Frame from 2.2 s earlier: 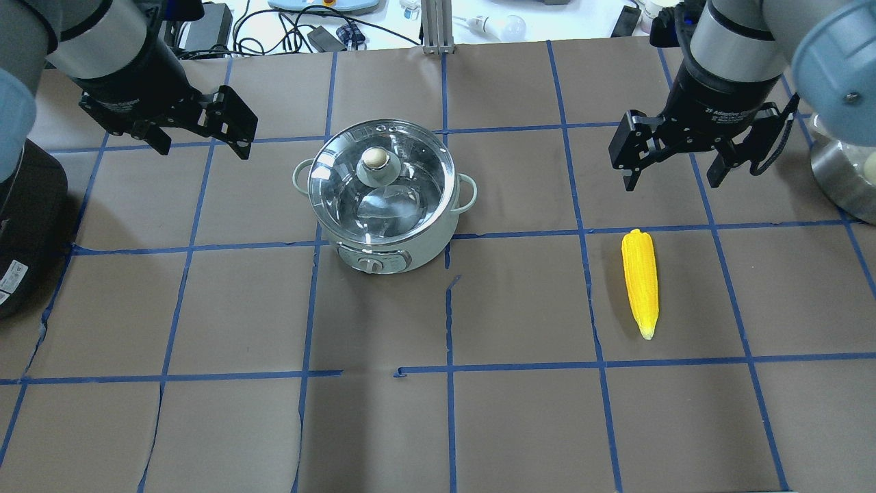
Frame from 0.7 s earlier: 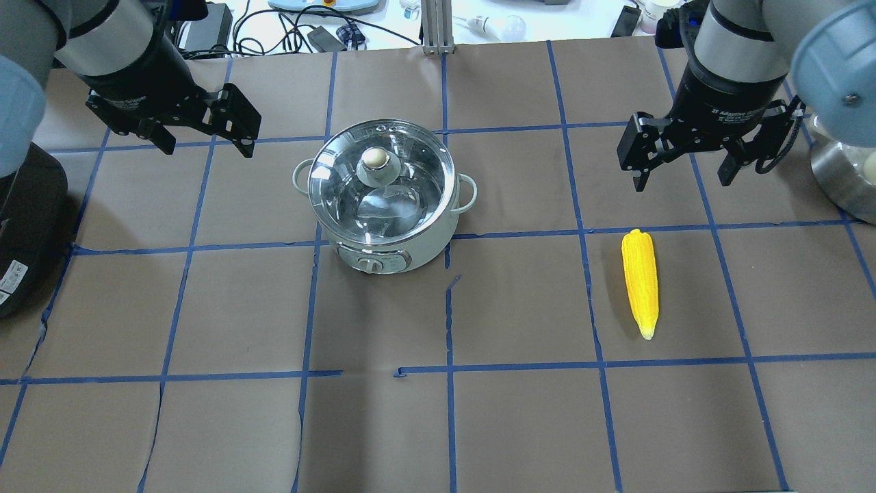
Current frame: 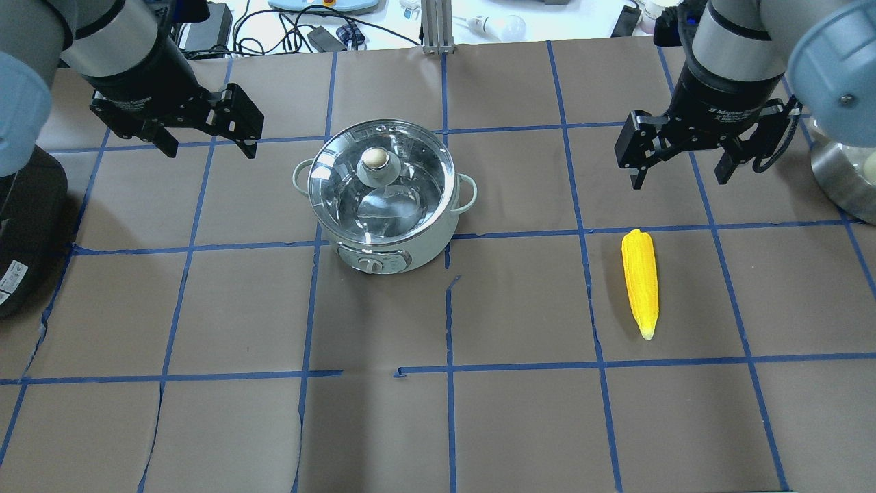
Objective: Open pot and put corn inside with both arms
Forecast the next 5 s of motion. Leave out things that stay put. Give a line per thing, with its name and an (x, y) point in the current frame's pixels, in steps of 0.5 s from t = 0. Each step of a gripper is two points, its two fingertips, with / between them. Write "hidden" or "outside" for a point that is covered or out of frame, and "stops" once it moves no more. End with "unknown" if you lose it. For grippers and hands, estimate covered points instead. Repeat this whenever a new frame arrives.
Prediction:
glass pot lid: (382, 181) (382, 181) (382, 181) (382, 181) (382, 181) (382, 181) (383, 181) (380, 176) (298, 167) (187, 158) (185, 190)
yellow corn cob: (641, 282) (641, 282) (641, 282) (641, 282) (641, 282) (641, 282) (640, 282) (640, 271) (590, 223) (519, 163) (471, 173)
robot's left gripper: (180, 153)/(252, 152) (256, 147)/(324, 141) (338, 147)/(396, 140) (349, 155)/(405, 148) (353, 158)/(405, 152) (358, 162)/(403, 156) (362, 164)/(399, 159) (364, 160)/(393, 157) (290, 130)/(322, 127) (164, 138)/(195, 136) (142, 185)/(169, 184)
robot's right gripper: (637, 183)/(715, 178) (635, 173)/(710, 168) (629, 186)/(696, 184) (632, 222)/(690, 225) (613, 246)/(666, 251) (608, 263)/(659, 269) (614, 269)/(663, 273) (626, 266)/(650, 268) (613, 206)/(638, 209) (514, 145)/(535, 148) (399, 136)/(419, 138)

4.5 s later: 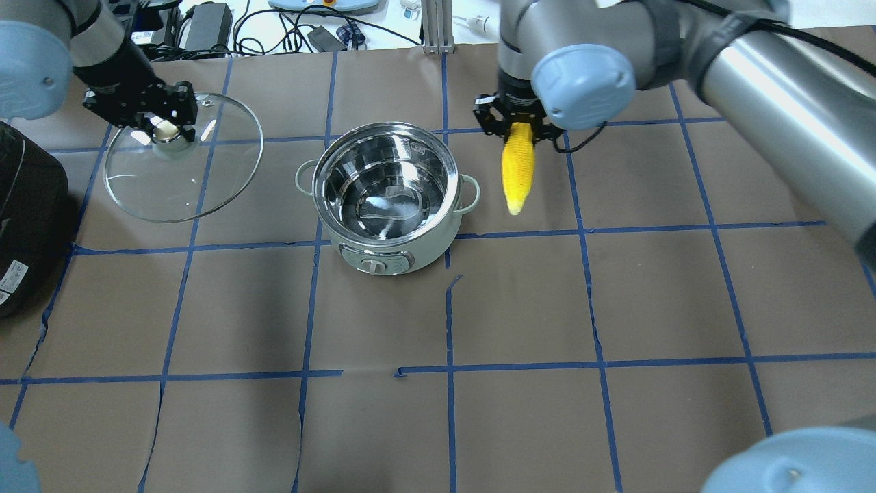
glass pot lid: (183, 157) (185, 191) (187, 224) (185, 245) (178, 246) (177, 249) (180, 251) stops
yellow corn cob: (517, 162) (470, 174) (422, 186) (393, 194) stops
robot's left gripper: (162, 140)/(192, 138) (143, 186)/(170, 186) (161, 218)/(187, 217) (171, 233)/(197, 231) (162, 232)/(187, 230) (158, 235)/(184, 232) (152, 235)/(187, 231) (136, 207)/(188, 199) (163, 137)/(231, 129) (179, 134)/(256, 128) (194, 138)/(269, 132)
robot's right gripper: (509, 145)/(531, 147) (398, 136)/(417, 139) (379, 163)/(406, 165) (373, 156)/(427, 161) (452, 106)/(510, 113) (563, 103)/(630, 103) (608, 142)/(681, 138) (611, 154)/(684, 149) stops

